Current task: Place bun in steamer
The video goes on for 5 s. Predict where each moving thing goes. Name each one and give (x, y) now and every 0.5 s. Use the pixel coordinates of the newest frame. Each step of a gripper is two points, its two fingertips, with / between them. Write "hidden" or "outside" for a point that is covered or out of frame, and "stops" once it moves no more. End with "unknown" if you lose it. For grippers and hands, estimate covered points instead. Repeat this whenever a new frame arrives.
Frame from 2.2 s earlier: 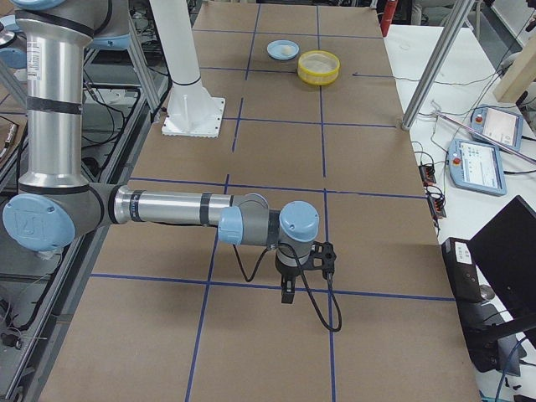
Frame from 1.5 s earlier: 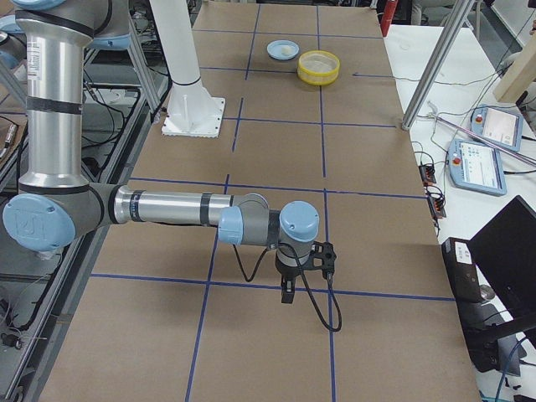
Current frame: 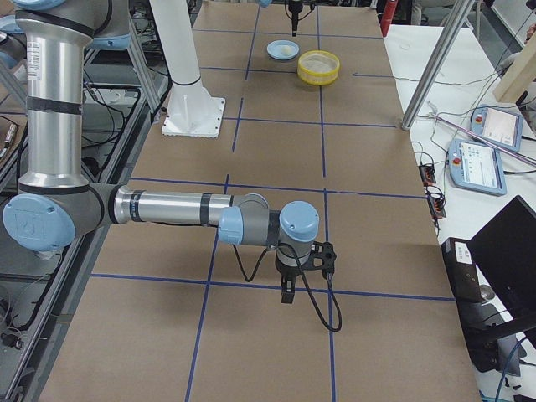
right gripper: (294, 36)/(295, 31) (291, 44)/(292, 38) (288, 50)/(289, 45) (287, 51)/(288, 46) stops

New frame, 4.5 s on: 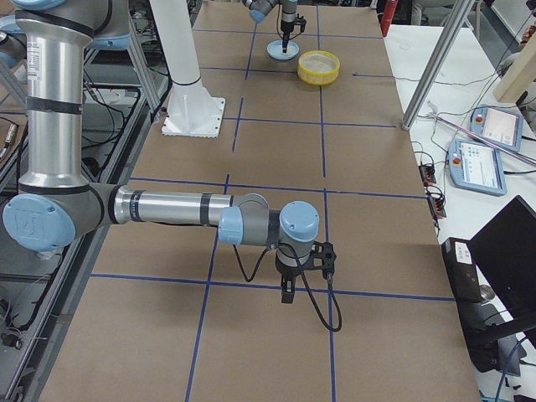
white bun: (286, 50) (285, 48) (289, 40) (299, 24) (309, 18) (314, 30) (314, 54) (315, 63) stops
right gripper: (284, 53)/(285, 49) (283, 50)/(284, 46) (287, 43)/(287, 38) (297, 26)/(297, 22) (307, 20)/(307, 16) (313, 32)/(313, 28) (313, 56)/(313, 52) (314, 64)/(314, 60) (317, 61)/(317, 56) (320, 47)/(320, 42) (323, 33)/(323, 28)

